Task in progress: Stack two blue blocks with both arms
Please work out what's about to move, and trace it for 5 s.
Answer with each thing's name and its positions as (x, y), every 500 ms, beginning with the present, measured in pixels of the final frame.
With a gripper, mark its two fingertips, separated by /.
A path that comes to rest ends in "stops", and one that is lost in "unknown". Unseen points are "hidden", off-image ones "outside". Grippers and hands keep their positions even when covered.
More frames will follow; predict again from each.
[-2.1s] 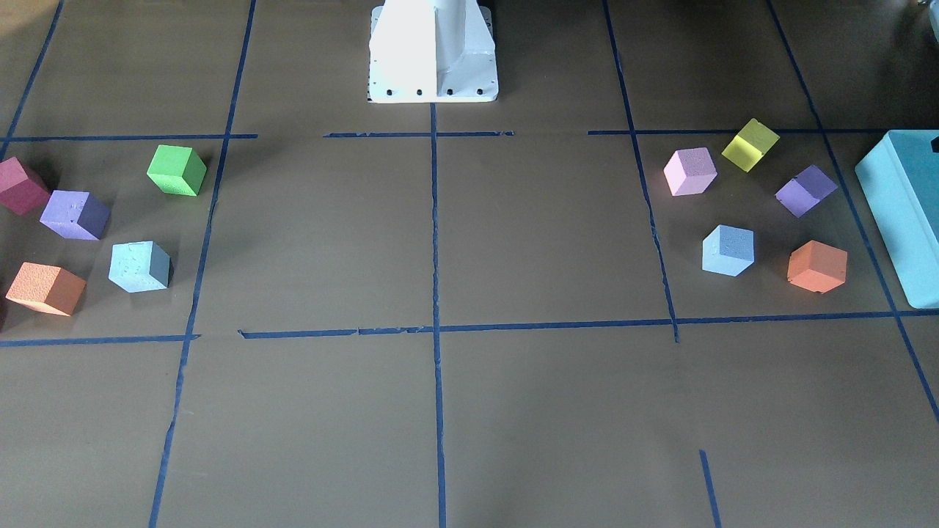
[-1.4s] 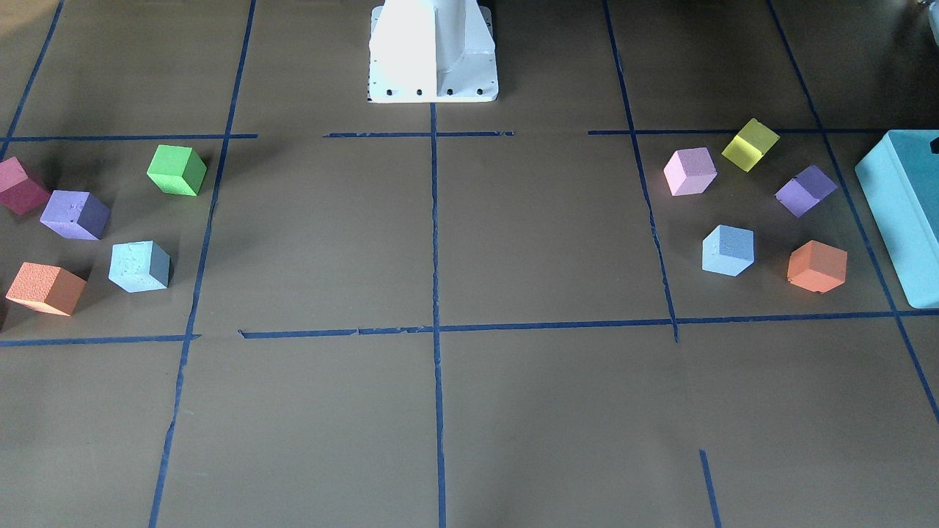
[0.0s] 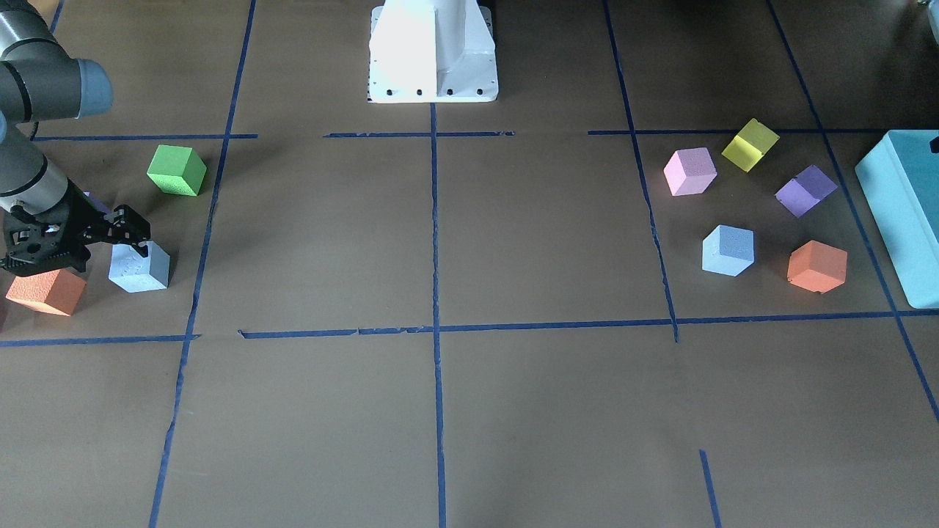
light blue block: (139, 265) (139, 265) (139, 265) (139, 265) (235, 270) (337, 276) (393, 272) (430, 264) (439, 263) stops
robot's left gripper: outside/(923, 150) outside/(923, 150) outside/(923, 150) outside/(923, 150) outside/(923, 150) outside/(923, 150) outside/(923, 150) outside/(923, 151) outside/(924, 150) outside/(928, 159) outside/(930, 180)
robot's right gripper: (143, 255)/(84, 269) (150, 256)/(92, 270) (156, 256)/(99, 270) (164, 263)/(112, 275) (177, 267)/(141, 276) (326, 272)/(290, 277) (447, 268)/(413, 268) (457, 263)/(417, 263) (468, 258)/(415, 260) (318, 261)/(251, 273) (33, 232)/outside

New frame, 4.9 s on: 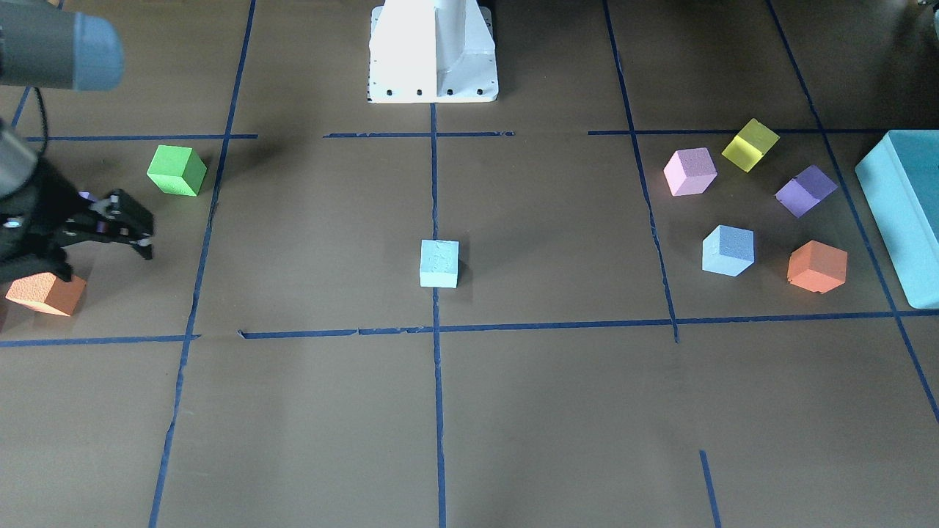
light blue block: (728, 249) (728, 249) (728, 249) (728, 249) (728, 249) (716, 248) (672, 244) (628, 240) (581, 237) (521, 240) (462, 244)
robot's left gripper: outside/(932, 177) outside/(896, 181) (866, 205)/(812, 192) (771, 236)/(721, 225) (753, 244)/(704, 233) (749, 255)/(701, 245) (735, 259)/(698, 251) (700, 258)/(670, 252) (574, 235)/(541, 233) (470, 234)/(438, 233) (458, 247)/(426, 244)
robot's right gripper: (94, 244)/(18, 268) outside outside outside stops

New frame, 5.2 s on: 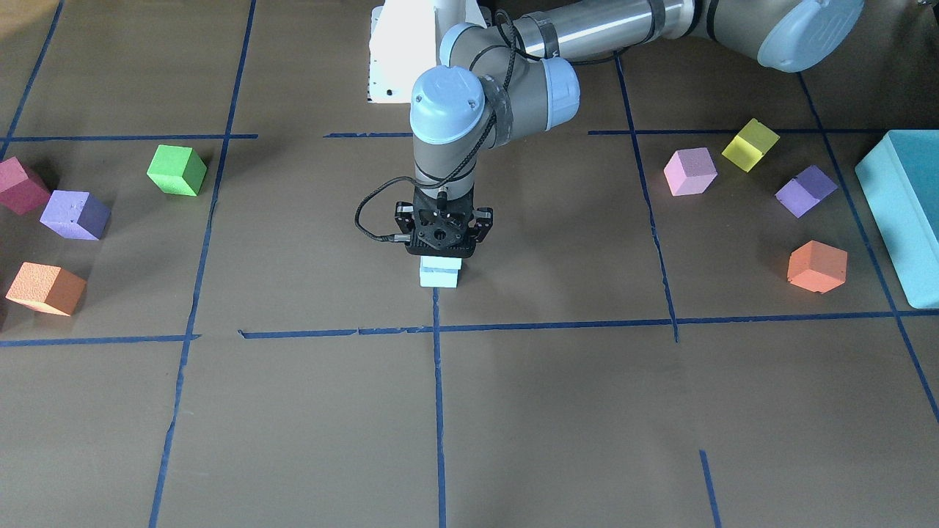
robot's left gripper: (457, 249)/(425, 246) (459, 253)/(426, 251) (461, 249)/(406, 245) (533, 270)/(474, 264) (767, 276)/(709, 262) outside/(906, 207) outside outside stops

